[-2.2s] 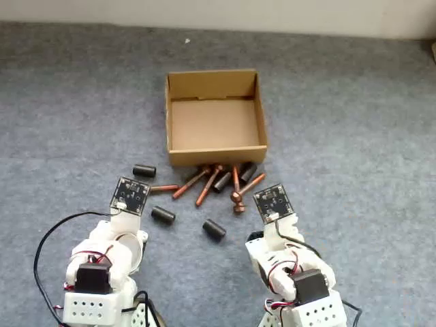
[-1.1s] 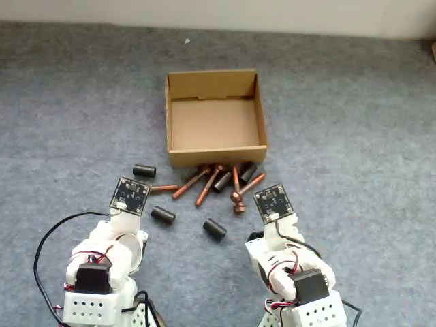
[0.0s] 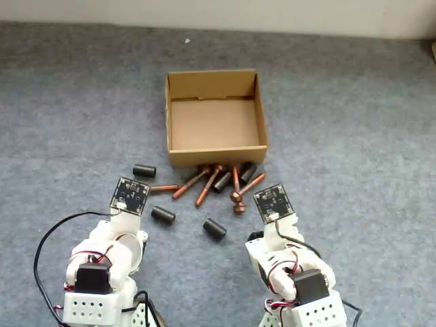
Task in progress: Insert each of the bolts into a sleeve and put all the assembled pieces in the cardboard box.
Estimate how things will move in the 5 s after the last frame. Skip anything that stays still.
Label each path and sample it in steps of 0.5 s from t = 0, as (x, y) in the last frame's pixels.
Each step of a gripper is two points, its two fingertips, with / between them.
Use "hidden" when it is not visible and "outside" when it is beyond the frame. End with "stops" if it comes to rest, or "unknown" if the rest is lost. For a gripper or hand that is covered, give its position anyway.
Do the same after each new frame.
black sleeve: (215, 230) (215, 230) (215, 230) (215, 230) (215, 230) hidden hidden hidden hidden (269, 204) (270, 202)
left gripper: (123, 235)/(129, 237) (123, 235)/(129, 237) (123, 235)/(129, 237) (123, 235)/(129, 237) (123, 235)/(129, 237) (123, 235)/(129, 237) (123, 235)/(129, 237) (123, 235)/(129, 237) (123, 235)/(129, 237) (123, 235)/(129, 237) (119, 211)/(126, 214)
right gripper: (258, 236)/(265, 234) (258, 236)/(265, 234) (275, 216)/(282, 215) (283, 198)/(293, 194) (247, 216)/(262, 207) (213, 233)/(229, 220) (211, 235)/(224, 222) (211, 235)/(221, 224) (224, 226)/(234, 218) (256, 209)/(268, 206) (264, 203)/(277, 201)

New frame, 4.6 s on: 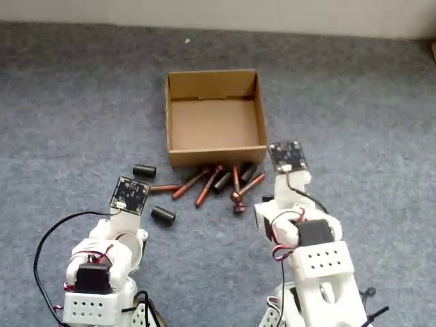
black sleeve: (269, 204) (270, 201) (271, 198) (271, 198) (272, 198) (275, 198) (275, 198) (275, 198) (258, 196) (241, 185) (214, 196)
copper bolt: (192, 182) (192, 182) (192, 182) (192, 182) (192, 182) (192, 182) hidden hidden hidden (168, 129) (171, 146)
left gripper: (123, 235)/(129, 237) (118, 204)/(126, 208) (116, 181)/(124, 186) (131, 178)/(141, 188) (156, 176)/(168, 190) (183, 174)/(195, 187) (181, 176)/(190, 187) (178, 179)/(184, 186) (169, 161)/(177, 166) (162, 131)/(175, 134) (162, 142)/(180, 144)
right gripper: (263, 206)/(276, 203) (264, 203)/(277, 200) (264, 201)/(278, 198) (264, 200)/(278, 198) (265, 200)/(279, 198) (268, 199)/(281, 198) (268, 199)/(281, 198) (268, 199)/(281, 198) (251, 199)/(265, 196) (232, 189)/(248, 185) (205, 202)/(219, 190)

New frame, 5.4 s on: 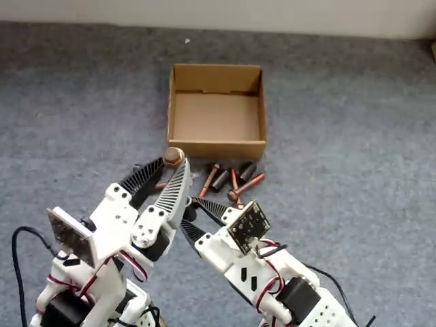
black sleeve: (190, 210) (196, 196) (198, 195) (201, 194) (205, 192) (226, 181) (244, 171) (234, 147) hidden hidden hidden
copper bolt: (175, 163) (179, 165) (186, 168) (194, 173) (202, 180) (225, 172) (245, 161) (234, 140) hidden hidden hidden
left gripper: (165, 159)/(186, 159) (170, 160)/(191, 161) (177, 162)/(196, 164) (175, 163)/(202, 171) (168, 165)/(206, 181) (133, 166)/(171, 174) (103, 186)/(123, 199) (106, 202)/(124, 207) stops
right gripper: (182, 218)/(193, 198) (188, 205)/(201, 183) (191, 205)/(204, 182) (196, 204)/(207, 180) (201, 200)/(211, 177) (216, 182)/(234, 169) (232, 167)/(254, 162) (223, 146)/(243, 139) (220, 135)/(245, 131) (216, 124)/(247, 123) (214, 124)/(246, 123)

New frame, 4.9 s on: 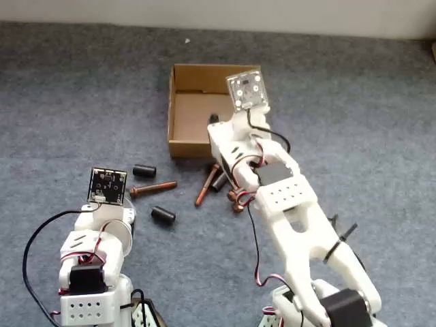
black sleeve: (222, 181) hidden (222, 181) (222, 181) (220, 182) (218, 183) (217, 185) (219, 193) hidden (279, 170) (305, 163)
left gripper: (106, 202)/(124, 207) (106, 202)/(124, 207) (106, 202)/(124, 207) (106, 202)/(124, 207) (106, 202)/(124, 207) (106, 202)/(124, 207) (106, 202)/(124, 207) (106, 202)/(124, 207) (107, 202)/(125, 208) (113, 192)/(133, 201) (150, 181)/(170, 193)
right gripper: (214, 116)/(249, 116) (213, 153)/(238, 149) (215, 173)/(234, 173) (215, 177)/(232, 178) (213, 180)/(229, 182) (212, 182)/(225, 183) (211, 183)/(224, 185) (212, 190)/(227, 190) (242, 178)/(255, 180) (271, 168)/(286, 173) (297, 159)/(311, 167)

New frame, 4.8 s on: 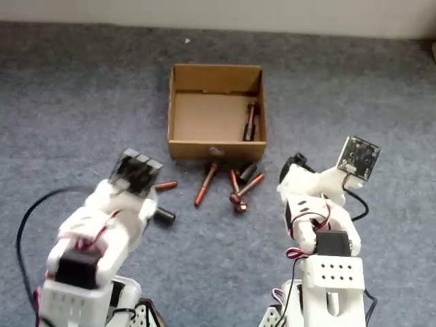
black sleeve: (298, 163) (314, 163) (314, 163) (314, 163) (294, 166) (256, 175) (217, 193) (193, 202) (195, 202) (197, 199) (202, 198)
copper bolt: (206, 185) (206, 185) (206, 185) (207, 184) (197, 185) (182, 164) (164, 144) (165, 154) (189, 172) (191, 177) (200, 188)
left gripper: (126, 183)/(149, 194) (185, 180)/(202, 191) (196, 177)/(212, 186) (204, 177)/(216, 183) (196, 180)/(204, 186) (178, 159)/(189, 163) (156, 141)/(172, 142) (156, 149)/(174, 146) (180, 164)/(198, 167) (183, 169)/(201, 173) (172, 167)/(200, 176)
right gripper: (290, 159)/(305, 167) (307, 159)/(320, 168) (307, 159)/(320, 168) (307, 159)/(320, 168) (286, 162)/(301, 170) (248, 178)/(264, 176) (210, 198)/(225, 190) (187, 208)/(200, 195) (189, 209)/(201, 194) (192, 208)/(204, 192) (196, 203)/(208, 188)

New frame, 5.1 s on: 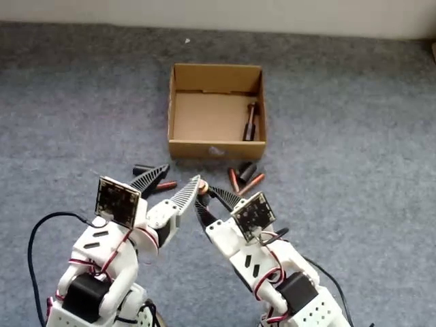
black sleeve: (203, 198) (223, 187) (229, 168) (231, 148) (233, 127) hidden hidden hidden hidden hidden hidden
copper bolt: (202, 191) (222, 179) (228, 161) (231, 141) (234, 121) (234, 119) (233, 120) stops
left gripper: (168, 166)/(200, 176) (135, 182)/(154, 191) (127, 188)/(144, 196) (125, 192)/(142, 199) (124, 196)/(140, 202) (123, 199)/(139, 205) (123, 201)/(139, 207) stops
right gripper: (196, 202)/(209, 187) (214, 186)/(230, 177) (220, 167)/(236, 160) (223, 147)/(239, 142) (226, 127)/(241, 124) (230, 134)/(247, 133) (234, 148)/(253, 148) (238, 162)/(259, 164) (239, 168)/(259, 171) (241, 174)/(258, 177) (244, 176)/(258, 178)

